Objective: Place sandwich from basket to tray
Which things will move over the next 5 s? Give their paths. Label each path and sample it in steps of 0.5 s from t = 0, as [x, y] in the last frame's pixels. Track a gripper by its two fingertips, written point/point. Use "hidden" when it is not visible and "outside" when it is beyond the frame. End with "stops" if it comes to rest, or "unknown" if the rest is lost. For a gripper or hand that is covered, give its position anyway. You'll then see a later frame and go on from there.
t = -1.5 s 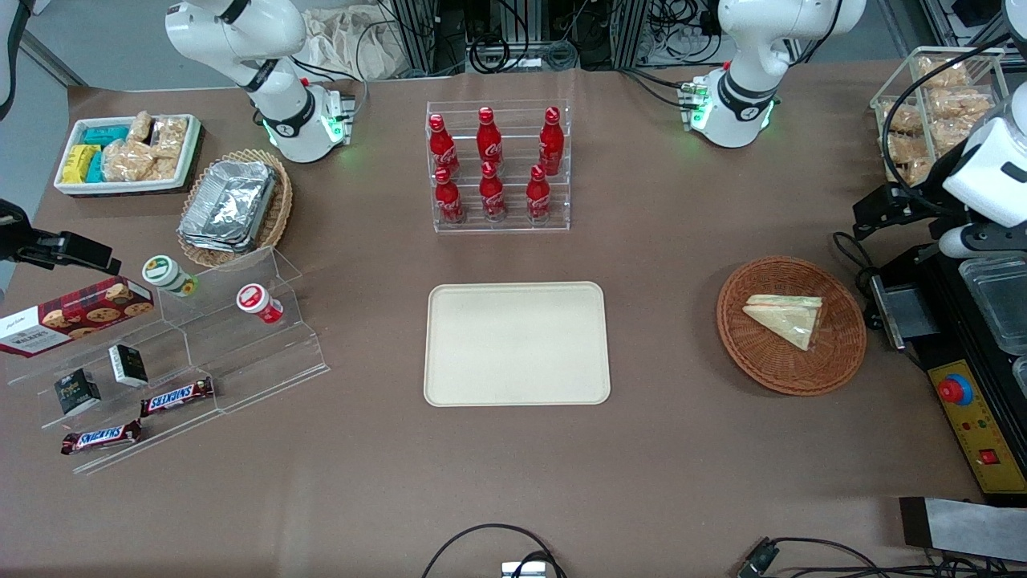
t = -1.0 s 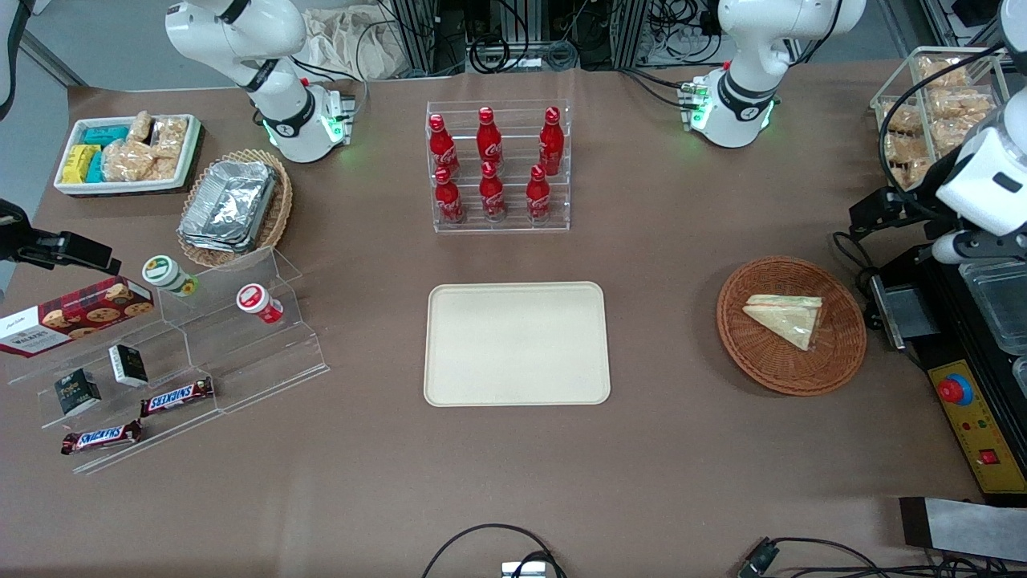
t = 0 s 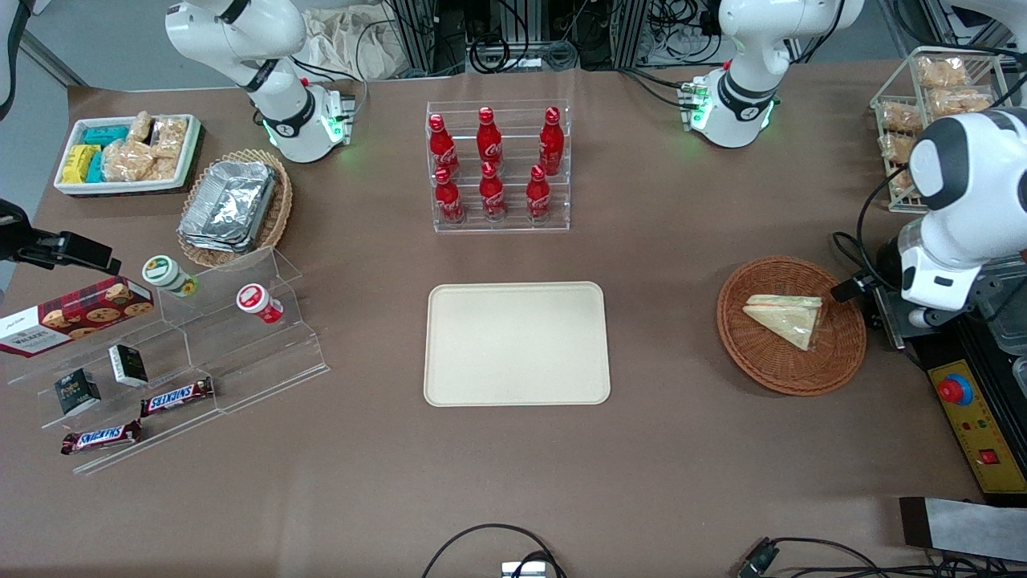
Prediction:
wrapped triangular sandwich: [786, 316] [786, 316] [786, 316] [786, 316] [786, 316] [784, 320] [777, 317] [767, 309] [735, 302] [675, 311] [606, 324]
gripper: [836, 294]/[878, 271] [827, 297]/[856, 269] [813, 307]/[835, 278] [800, 318]/[821, 289] [795, 322]/[814, 297] [794, 318]/[799, 312] [808, 312]/[814, 309] [804, 302]/[813, 301] [742, 292]/[751, 293] [674, 292]/[683, 292] [608, 303]/[616, 303]

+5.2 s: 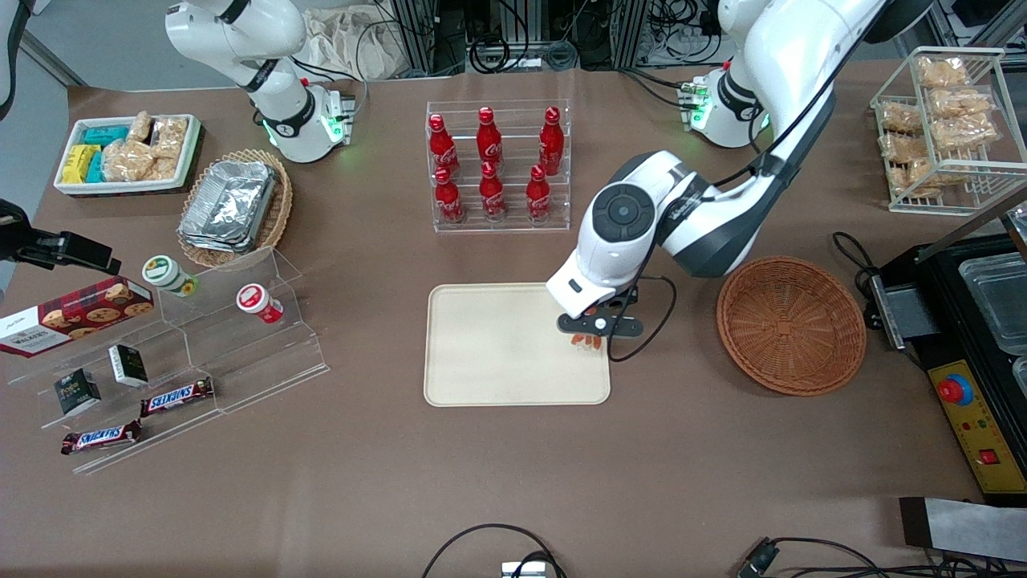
wrapped triangular sandwich: [587, 324] hidden hidden hidden hidden hidden hidden [565, 326] stops
gripper: [588, 307]/[596, 308] [574, 318]/[582, 319] [566, 326]/[573, 326] [561, 325]/[570, 325] [552, 325]/[574, 325] [551, 334]/[595, 331] [571, 348]/[620, 339] [634, 361]/[686, 343] [682, 364]/[736, 345] [757, 342]/[818, 328] [844, 302]/[914, 295]

